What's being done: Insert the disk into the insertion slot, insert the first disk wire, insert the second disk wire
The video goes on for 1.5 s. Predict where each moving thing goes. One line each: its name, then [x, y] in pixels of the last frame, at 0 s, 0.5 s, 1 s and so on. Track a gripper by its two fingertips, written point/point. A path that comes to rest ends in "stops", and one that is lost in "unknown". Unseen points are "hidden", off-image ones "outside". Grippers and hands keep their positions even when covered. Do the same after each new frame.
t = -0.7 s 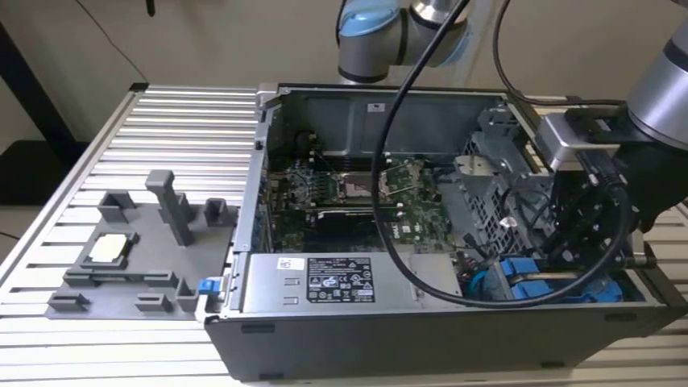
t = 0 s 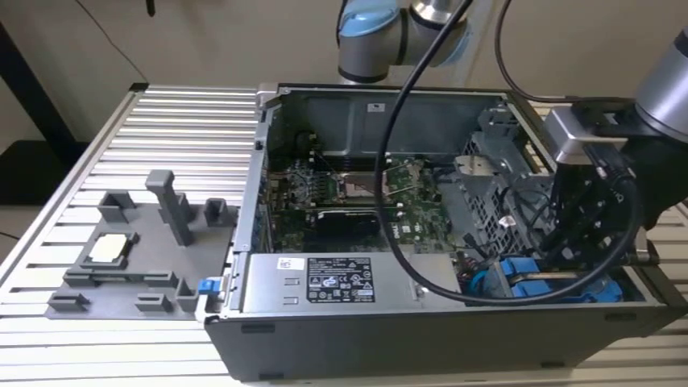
gripper: [549, 248]/[554, 258] [550, 244]/[556, 254] [555, 238]/[561, 249] [560, 232]/[566, 242]

